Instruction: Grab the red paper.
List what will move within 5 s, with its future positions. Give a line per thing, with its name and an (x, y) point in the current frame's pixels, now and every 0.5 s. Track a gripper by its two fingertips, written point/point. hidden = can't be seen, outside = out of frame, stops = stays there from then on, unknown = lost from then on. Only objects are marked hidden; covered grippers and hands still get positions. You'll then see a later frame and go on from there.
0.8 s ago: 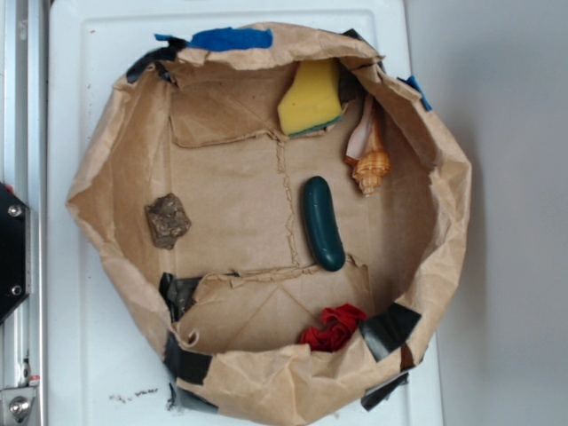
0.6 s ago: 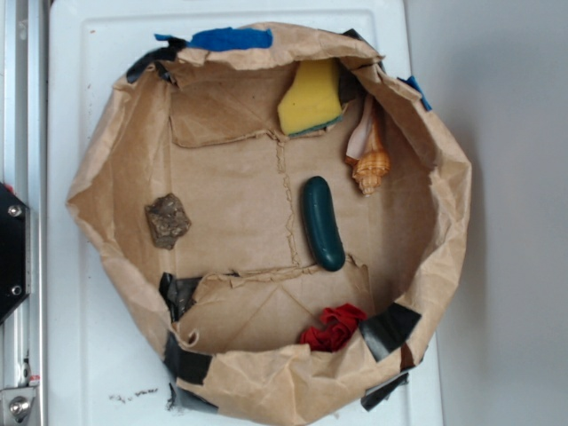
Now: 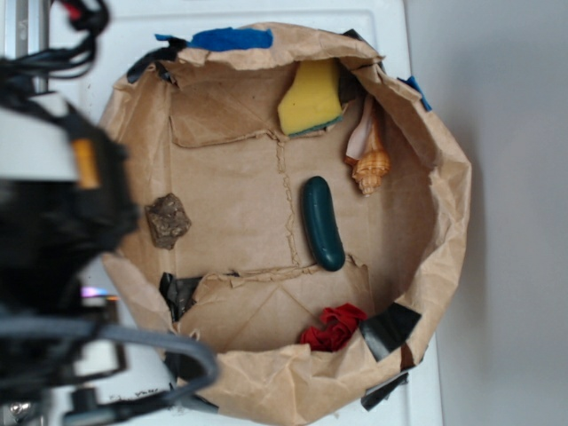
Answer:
black robot gripper: (62, 151)/(75, 328) (176, 140)/(167, 317) (251, 139)/(229, 312) (272, 159)/(247, 318) (293, 155)/(255, 295) (306, 153)/(257, 275) (322, 193)/(262, 304) (339, 225)/(270, 334) (347, 242)/(274, 341) (351, 248)/(275, 343) (354, 255)/(279, 348)

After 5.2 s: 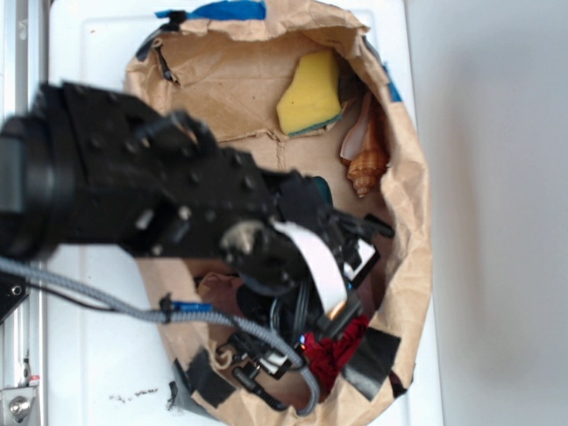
crumpled red paper: (335, 347) (338, 346) (341, 350) (344, 353) (351, 356) (351, 356) (351, 356) (342, 349) (321, 325) (320, 269) (316, 258)
black robot gripper: (357, 261)/(282, 353) (358, 281)/(286, 360) (367, 288)/(296, 366) (372, 292)/(304, 369) (370, 314)/(324, 364) (360, 330)/(337, 354) (359, 331)/(338, 354) (351, 322)/(330, 345) (331, 290)/(311, 311) (329, 232)/(311, 255) (326, 222)/(308, 246)

